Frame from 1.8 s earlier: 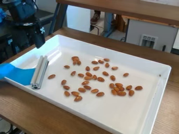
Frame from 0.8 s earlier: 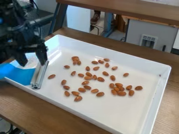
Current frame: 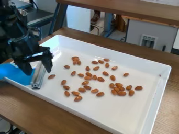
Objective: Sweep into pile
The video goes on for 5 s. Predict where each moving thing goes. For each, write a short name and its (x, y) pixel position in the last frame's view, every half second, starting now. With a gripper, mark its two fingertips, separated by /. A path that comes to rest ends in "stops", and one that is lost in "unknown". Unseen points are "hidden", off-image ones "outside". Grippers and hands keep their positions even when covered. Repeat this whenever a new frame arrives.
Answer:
silver aluminum bar: (40, 72) (42, 73) (53, 76) (67, 80) (100, 83) (136, 87) (120, 68) (94, 61) (83, 71) (79, 80) (83, 88)
brown almonds: (96, 79) (96, 79) (96, 79) (98, 79) (109, 81) (127, 82) (131, 82) stops
black robot gripper: (29, 75)/(49, 72) (34, 77)/(50, 76) (46, 80)/(59, 79) (61, 83)/(72, 83) (95, 87)/(106, 85) (132, 92)/(145, 89) (115, 71)/(128, 69) (86, 60)/(97, 62) (73, 70)/(82, 74) (69, 79)/(77, 85) (73, 88)/(81, 93)

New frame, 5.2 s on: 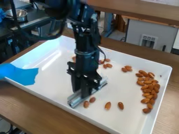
silver aluminum bar: (88, 93) (99, 101) (120, 108) (125, 98) (126, 93) (93, 61) (67, 42) (56, 43) (52, 49) (58, 56) (66, 59)
brown almonds: (131, 82) (132, 83) (133, 83) (133, 82) (131, 77) stops
white tray with blue tape: (91, 82) (91, 82) (91, 82) (90, 81) (88, 78) stops
black robot gripper: (76, 92)/(85, 98) (91, 102)/(101, 107) (114, 112)/(126, 112) (119, 103)/(132, 100) (120, 95)/(133, 93) (85, 61)/(97, 61) (58, 41)/(70, 43) (47, 43)/(58, 45) (44, 49)/(54, 51) (51, 55)/(60, 58) (60, 59)/(70, 61)

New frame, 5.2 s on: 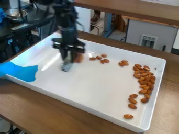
silver aluminum bar: (70, 60) (90, 66) (106, 73) (129, 76) (115, 63) (96, 56) (87, 57) (89, 63) (103, 66) (116, 68) (130, 70)
brown almonds: (131, 77) (133, 78) (136, 79) (138, 79) (138, 79) (138, 79) (138, 79) (138, 79) (140, 80) (142, 81) (145, 83)
black robot gripper: (64, 60)/(74, 62) (84, 67)/(93, 69) (99, 73)/(109, 75) (123, 76)/(134, 78) (108, 63)/(119, 64) (89, 56)/(100, 56) (81, 57)/(91, 58) (84, 64)/(93, 65) (97, 67)/(107, 68) (110, 70)/(121, 71) (123, 72)/(135, 73)

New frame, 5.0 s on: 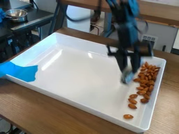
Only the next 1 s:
silver aluminum bar: (130, 70) (121, 81) (116, 88)
black robot gripper: (123, 72)/(135, 73) (118, 86)/(130, 84) (115, 94)/(128, 90)

